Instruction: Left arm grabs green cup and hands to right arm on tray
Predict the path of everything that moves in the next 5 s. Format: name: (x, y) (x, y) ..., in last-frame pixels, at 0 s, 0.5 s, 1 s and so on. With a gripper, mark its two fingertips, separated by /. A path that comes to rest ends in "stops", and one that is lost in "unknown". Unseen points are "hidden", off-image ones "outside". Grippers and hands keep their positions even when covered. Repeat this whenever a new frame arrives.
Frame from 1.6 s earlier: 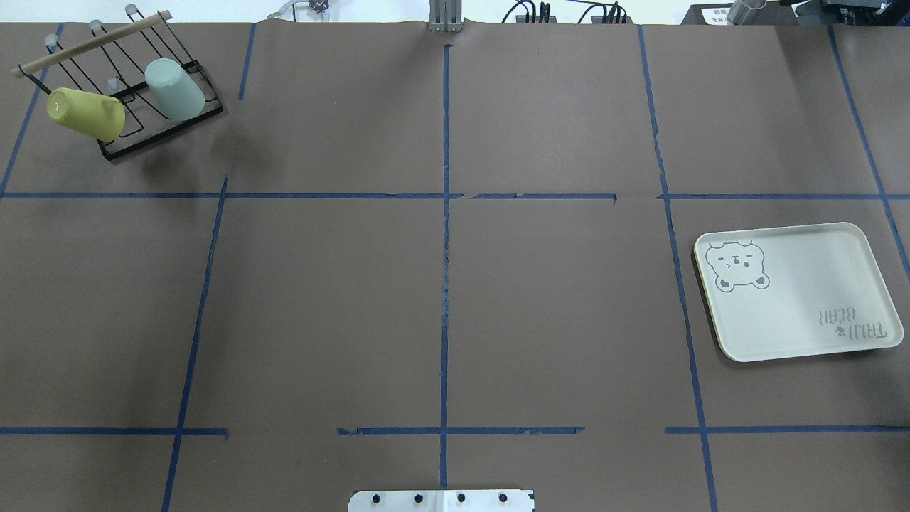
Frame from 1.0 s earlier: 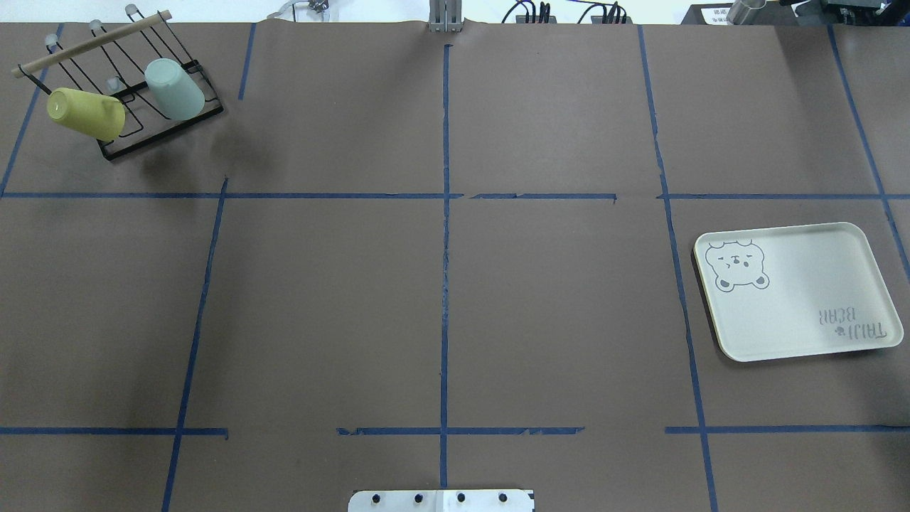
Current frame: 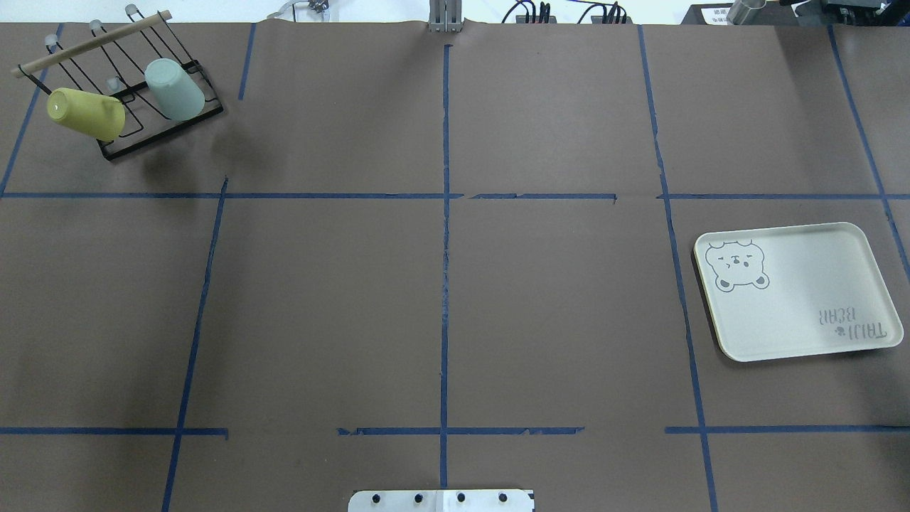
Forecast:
pale green cup: (175, 88) (175, 88) (175, 88) (175, 88) (175, 88) (175, 88) (175, 88) (175, 88) (175, 88) (174, 87) (161, 74)
robot's left gripper: outside outside outside/(50, 135) (73, 84)/(134, 82) (118, 62)/(178, 61) (130, 64)/(189, 66) (131, 70)/(189, 74) (136, 75)/(192, 79) (140, 79)/(193, 83) (151, 78)/(189, 81) (133, 69)/(173, 72)

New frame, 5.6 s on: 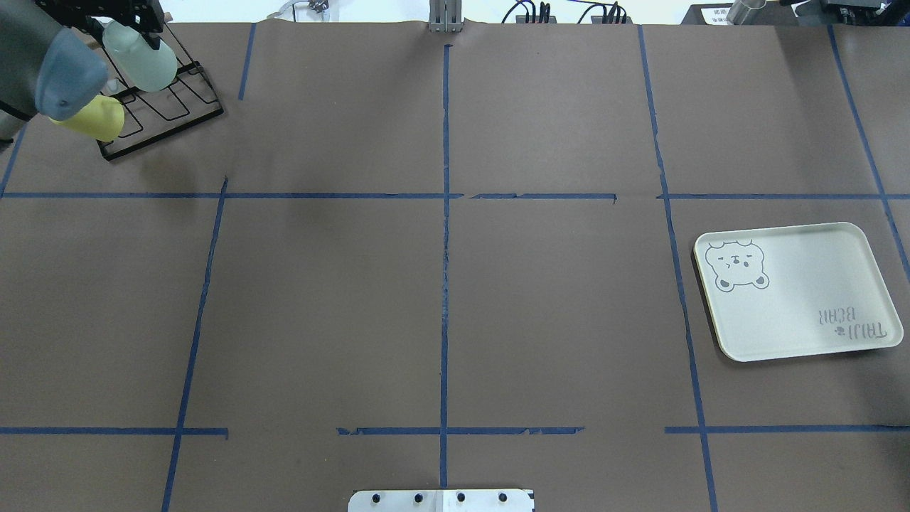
pale green cup: (141, 55) (168, 73) (263, 133) (394, 205) (467, 262) (476, 298) (484, 307) (493, 313) (495, 316) (496, 318) (485, 319)
robot's left gripper: (110, 42)/(154, 44) (133, 59)/(177, 57) (255, 142)/(295, 129) (374, 212)/(407, 188) (442, 272)/(464, 243) (452, 313)/(459, 284) (463, 322)/(466, 291) (474, 328)/(477, 297) stops
robot's right gripper: outside outside (826, 251)/(870, 242) (742, 245)/(775, 249) (674, 227)/(689, 254) (622, 233)/(617, 277) (589, 261)/(582, 305) (548, 266)/(542, 312) (528, 270)/(522, 318) (512, 282)/(510, 313) (500, 303)/(500, 311)

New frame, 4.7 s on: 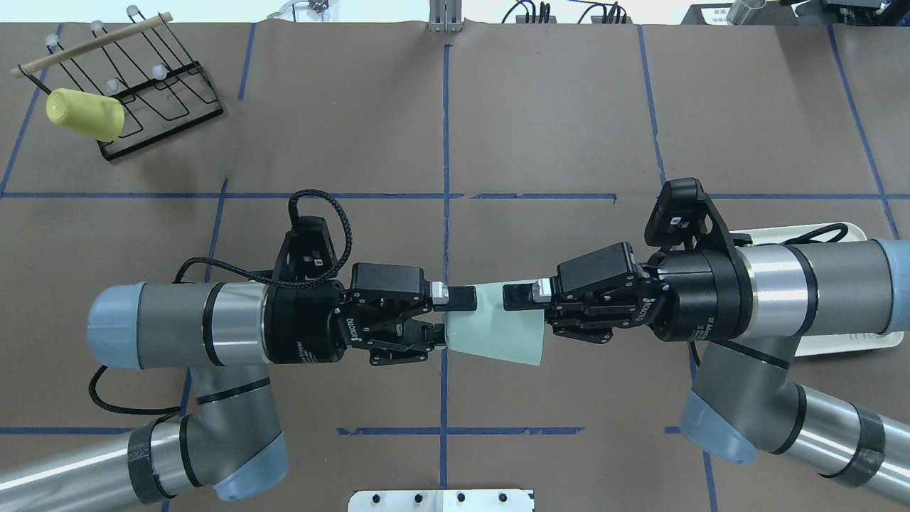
pale green cup: (496, 321) (478, 317) (485, 303) (551, 253) (672, 204) (771, 186) (831, 212) (833, 248) (820, 260) (809, 266) (798, 268)
robot's left gripper: (477, 332)/(480, 301) (467, 330)/(469, 280) (462, 326)/(463, 274) (430, 268)/(435, 217) (366, 178)/(381, 125) (264, 147)/(303, 116) (154, 157)/(213, 148) (59, 178)/(128, 182) (43, 184)/(113, 189) stops
robot's right gripper: (503, 296)/(503, 309) (499, 306)/(499, 309) (501, 300)/(501, 302) (570, 244)/(570, 246) (680, 200)/(680, 202) (783, 169)/(784, 171) (829, 214)/(832, 215) (814, 248)/(817, 248) (803, 261)/(806, 260) (799, 269)/(801, 269) (785, 270)/(815, 265)

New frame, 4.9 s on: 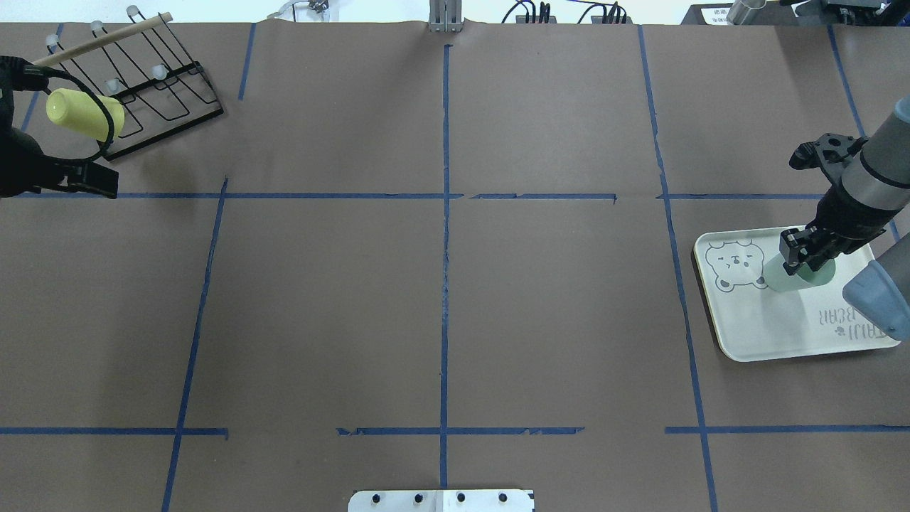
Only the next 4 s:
robot's left gripper: (42, 186)/(112, 191) (20, 198)/(91, 205) outside outside outside outside outside outside outside
robot's right gripper: (789, 271)/(810, 267) (801, 237)/(858, 228) outside outside outside outside outside outside outside

